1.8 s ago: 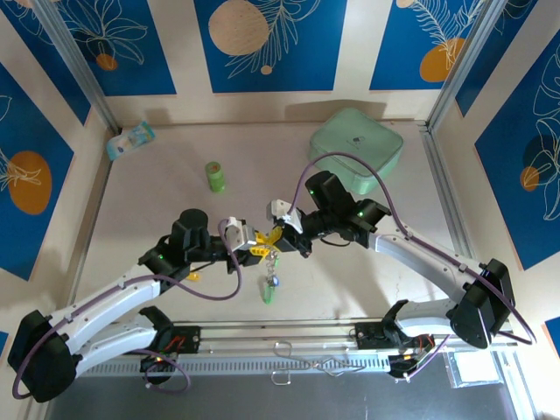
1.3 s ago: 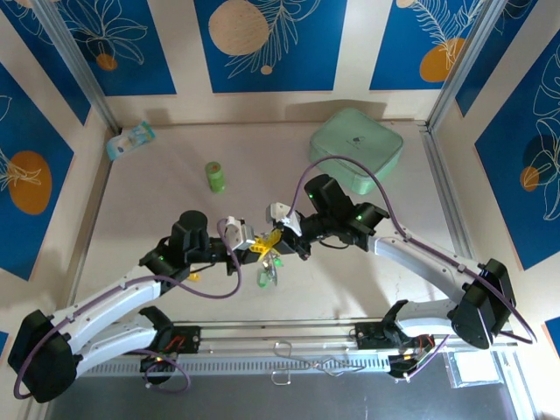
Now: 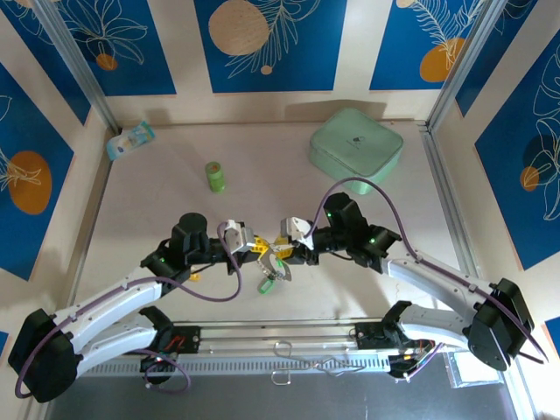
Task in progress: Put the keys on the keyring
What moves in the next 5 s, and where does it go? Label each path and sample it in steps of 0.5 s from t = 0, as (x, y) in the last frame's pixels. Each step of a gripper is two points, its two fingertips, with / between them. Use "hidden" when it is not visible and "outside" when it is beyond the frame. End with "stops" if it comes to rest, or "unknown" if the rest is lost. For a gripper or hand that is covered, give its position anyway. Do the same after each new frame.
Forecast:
metal keyring plate: (274, 262) (274, 263) (271, 260) (270, 270) (274, 275) (274, 272) (273, 271) (265, 269) (267, 267) (266, 265) (263, 261)
key with green tag: (267, 285) (267, 285) (266, 286) (265, 288) (266, 291) (265, 287) (263, 284) (259, 280) stops
key with green tag: (280, 263) (279, 275) (273, 276) (276, 270) (279, 271) (281, 270) (281, 270) (266, 283) (270, 272) (270, 265) (268, 261)
key with blue tag: (277, 277) (277, 278) (274, 286) (277, 288) (277, 286) (278, 284) (277, 283) (265, 292) (270, 284) (272, 278) (272, 275)
robot's left gripper: (267, 246)/(267, 247) (267, 247)/(267, 247) (252, 240)/(256, 253) (259, 247)/(262, 256) (259, 252)/(261, 257) (258, 257)/(259, 260) (261, 262)/(262, 263) (265, 258)/(266, 260) (263, 257)/(263, 257) (259, 249)/(260, 250) (258, 248)/(258, 248)
robot's right gripper: (276, 254)/(276, 243) (273, 245)/(273, 244) (274, 250)/(274, 249) (270, 257)/(270, 256) (270, 256)/(270, 255) (272, 255)/(272, 254) (272, 255)/(272, 254) (269, 258)/(269, 257) (273, 259)/(274, 248) (273, 270)/(275, 257) (275, 263)/(275, 262)

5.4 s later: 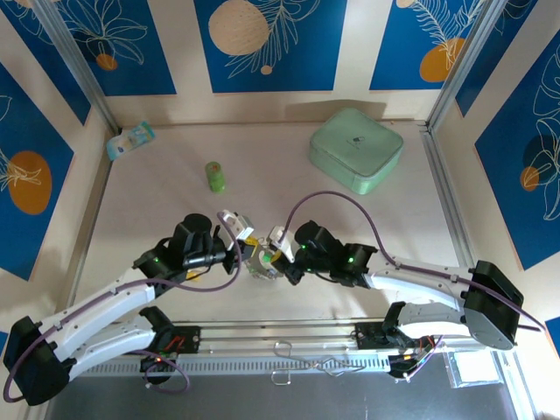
metal keyring plate: (261, 258) (258, 260) (257, 260) (257, 259) (258, 257) (260, 256) (263, 256) (265, 250) (275, 245) stops
key with green tag: (259, 275) (258, 278) (257, 281) (257, 281) (257, 280) (256, 280) (261, 278) (278, 269) (280, 247) (281, 244) hidden
key with green tag: (267, 258) hidden hidden hidden hidden hidden hidden (276, 255) (282, 240) (282, 237) hidden
key with blue tag: (272, 273) (266, 278) (262, 283) (261, 283) (261, 283) (261, 283) (264, 280) (277, 262) (280, 233) (279, 229) (284, 233)
robot's left gripper: (257, 243)/(257, 243) (254, 236)/(254, 237) (251, 236)/(252, 236) (251, 233)/(252, 234) (250, 233)/(250, 233) (254, 232)/(255, 232) (240, 221)/(249, 232) (237, 211)/(246, 223) (261, 250)/(262, 260) (261, 253)/(263, 261) (254, 240)/(261, 249)
robot's right gripper: (273, 260)/(274, 259) (267, 257)/(268, 256) (266, 255)/(267, 255) (268, 252)/(268, 251) (267, 250)/(267, 249) (266, 250)/(267, 250) (272, 256)/(273, 255) (282, 251)/(282, 251) (282, 247)/(282, 247) stops

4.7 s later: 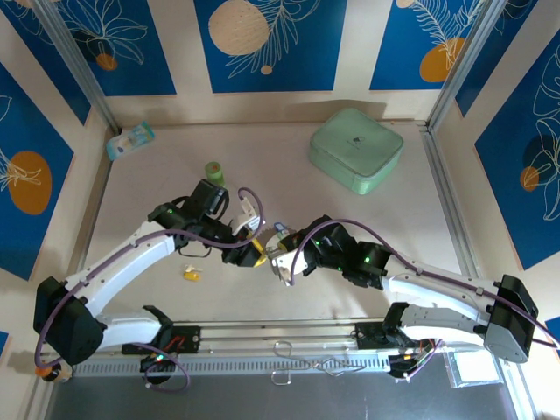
metal keyring plate: (277, 242) (272, 249) (274, 254) (272, 254) (271, 252) (271, 253) (271, 254) (267, 255) (260, 253) (264, 248) (274, 250)
key with green tag: (282, 243) hidden (286, 263) (286, 262) (285, 261) (285, 262) (284, 262) (278, 267) (267, 274) (271, 270) (284, 274)
key with green tag: (283, 235) hidden hidden (278, 257) (277, 257) (275, 257) (274, 258) (271, 262) (267, 269) (265, 259) (276, 261)
key with blue tag: (279, 228) (287, 237) hidden hidden hidden hidden hidden hidden (268, 273) (273, 269) (281, 274)
robot's left gripper: (261, 252)/(264, 259) (243, 233)/(250, 240) (252, 250)/(257, 255) (247, 251)/(252, 256) (252, 250)/(255, 254) (253, 250)/(257, 254) (253, 250)/(257, 254) (254, 250)/(254, 250) (253, 234)/(253, 234) (255, 234)/(255, 235) (268, 237)/(268, 238)
robot's right gripper: (281, 244)/(281, 244) (287, 248)/(286, 247) (286, 252)/(286, 251) (285, 250)/(285, 249) (284, 251)/(284, 250) (284, 251)/(284, 250) (282, 252)/(282, 252) (279, 253)/(279, 252) (286, 260)/(288, 246) (289, 231)/(292, 221) (282, 240)/(283, 232)

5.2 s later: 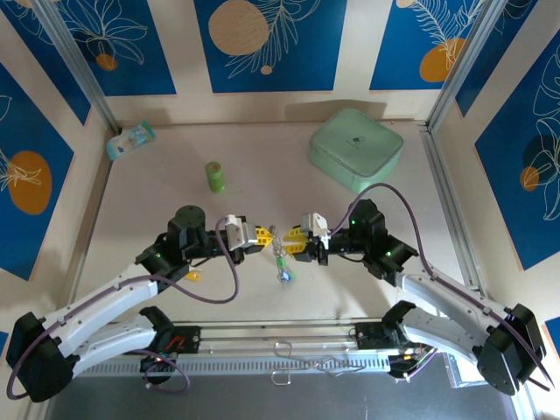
metal keyring plate: (278, 250) (276, 262) (276, 260) (273, 260) (277, 258) (277, 261) (280, 269) (283, 274) (282, 270) (278, 265) (274, 260)
key with green tag: (289, 276) (278, 291) (279, 280) (269, 279) (279, 281) (283, 286) (284, 296) (283, 301) (279, 298) (274, 293) (269, 289)
key with green tag: (280, 262) (283, 262) (280, 265) (278, 268) (279, 269) (279, 275) (282, 282) (285, 284) (286, 278) (282, 272) (279, 267)
key with blue tag: (284, 276) (281, 281) (281, 277) (275, 281) (278, 282) (278, 282) (284, 291) (289, 297) (287, 295) (281, 289) (276, 284)
robot's left gripper: (271, 236)/(271, 237) (273, 240)/(273, 240) (274, 242)/(274, 243) (274, 243)/(274, 244) (272, 239)/(272, 244) (271, 243)/(271, 248) (271, 247)/(271, 251) (271, 253)/(271, 253) (275, 253)/(275, 254) (275, 249)/(275, 249) (272, 246)/(272, 247)
robot's right gripper: (284, 247)/(284, 239) (282, 248)/(283, 239) (279, 253)/(280, 240) (276, 248)/(276, 243) (276, 244)/(276, 243) (275, 246)/(275, 246) (274, 249)/(274, 248) (276, 253)/(275, 245) (280, 258)/(280, 247) (281, 253)/(281, 242) (291, 248)/(292, 238)

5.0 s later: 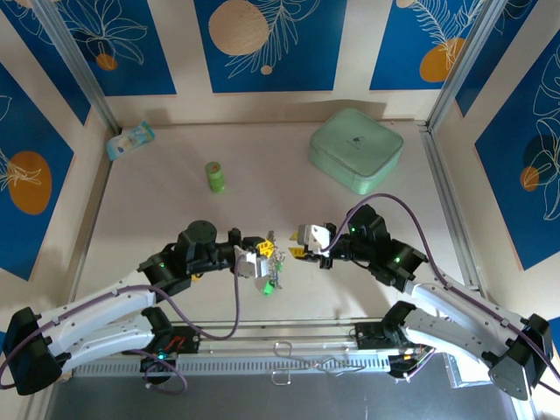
key with green tag: (279, 267) (280, 275) (280, 284) (278, 285) (275, 284) (273, 283) (278, 276) (276, 280) stops
robot's left gripper: (272, 246)/(272, 247) (272, 250)/(272, 250) (273, 252)/(273, 252) (271, 246)/(271, 254) (271, 252)/(271, 252) (271, 252)/(271, 252) (271, 252)/(271, 253) (271, 252)/(271, 252) (258, 225)/(267, 256) (200, 217)/(226, 224) (169, 255)/(189, 246)
robot's right gripper: (291, 248)/(292, 238) (280, 254)/(281, 244) (274, 252)/(274, 251) (276, 252)/(276, 251) (276, 253)/(276, 252) (274, 255)/(274, 247) (276, 254)/(276, 246) (276, 253)/(276, 250) stops

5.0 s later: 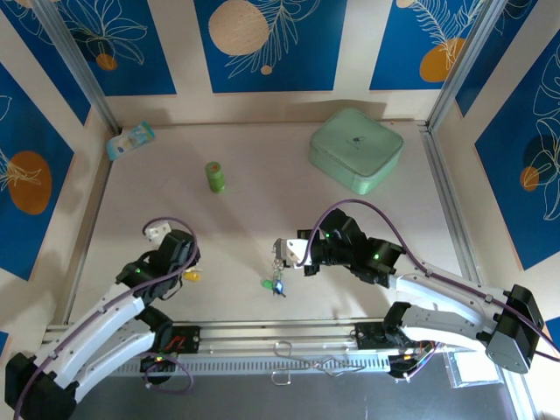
key with yellow tag: (193, 274) (193, 274) (193, 276) (194, 277) (194, 277) (195, 276) (200, 272) (221, 261) (242, 249) (252, 250) (256, 251)
robot's left gripper: (169, 254)/(189, 245) (175, 270)/(188, 265) (180, 272)/(189, 268) (179, 273)/(186, 271) (182, 274)/(186, 272) (183, 274)/(184, 273) (197, 256)/(197, 256) (228, 239)/(228, 239) (240, 244)/(240, 245) (250, 247)/(250, 248) (257, 249)/(257, 249)
robot's right gripper: (279, 252)/(279, 251) (279, 254)/(279, 253) (279, 254)/(279, 253) (279, 254)/(279, 253) (279, 254)/(279, 253) (278, 255)/(278, 255) (280, 255)/(280, 254) (285, 255)/(285, 254) (282, 258)/(282, 257) (275, 261)/(275, 260) (266, 257)/(266, 256)

